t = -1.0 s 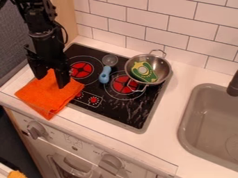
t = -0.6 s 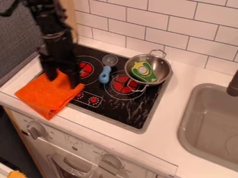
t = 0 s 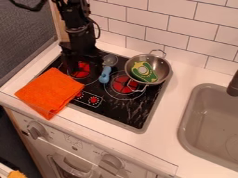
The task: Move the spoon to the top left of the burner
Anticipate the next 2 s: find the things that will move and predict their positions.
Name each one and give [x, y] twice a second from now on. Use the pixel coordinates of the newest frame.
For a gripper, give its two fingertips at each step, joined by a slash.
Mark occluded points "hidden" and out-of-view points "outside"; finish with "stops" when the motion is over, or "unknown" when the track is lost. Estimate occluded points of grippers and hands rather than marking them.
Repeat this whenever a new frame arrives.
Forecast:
spoon with blue handle: [108, 68] [108, 68] [105, 68] [91, 58] [76, 49]
black robot gripper: [73, 72]/[98, 76] [87, 76]/[108, 81] [90, 80]/[105, 84] [78, 72]/[91, 75] [67, 63]/[78, 66]

